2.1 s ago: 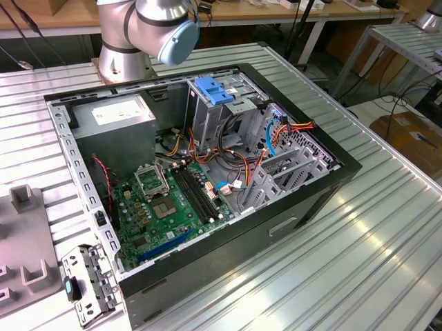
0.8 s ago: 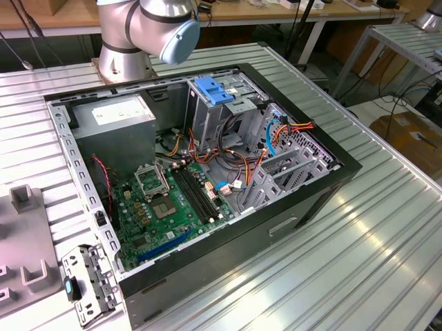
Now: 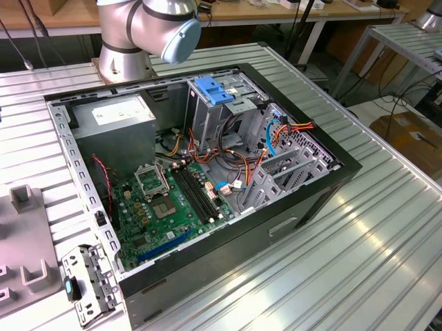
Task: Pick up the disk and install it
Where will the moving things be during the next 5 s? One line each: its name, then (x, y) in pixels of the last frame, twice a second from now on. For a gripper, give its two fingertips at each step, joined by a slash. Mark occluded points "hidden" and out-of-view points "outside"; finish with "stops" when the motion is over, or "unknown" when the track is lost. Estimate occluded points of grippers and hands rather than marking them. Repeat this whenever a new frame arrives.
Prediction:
hard disk in blue caddy: hidden (1, 72) (4, 69) (10, 63) (25, 64) (43, 63) (64, 61) (86, 58) (103, 63) (119, 66) (138, 67)
gripper: outside outside outside outside outside (5, 35)/(8, 48) (32, 33)/(36, 46) (55, 32)/(60, 44) (74, 33)/(79, 45) (96, 40)/(102, 51) (116, 40)/(123, 51)

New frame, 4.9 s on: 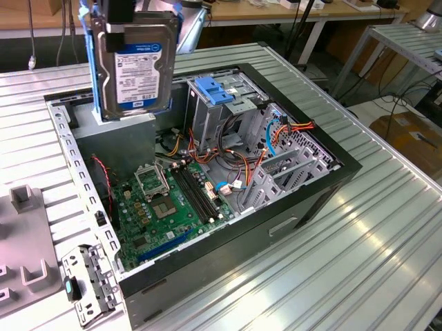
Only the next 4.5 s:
hard disk in blue caddy: (135, 67) (151, 66) (158, 66) (158, 66) (158, 66) (159, 67) (160, 68) (163, 71) (166, 75) (169, 79)
gripper: (112, 40)/(119, 51) (135, 40)/(142, 51) (135, 40)/(143, 51) (135, 40)/(143, 51) (135, 40)/(143, 51) (136, 40)/(143, 52) (137, 42)/(145, 53) (140, 45)/(147, 56) (143, 49)/(151, 60) (146, 53)/(155, 65)

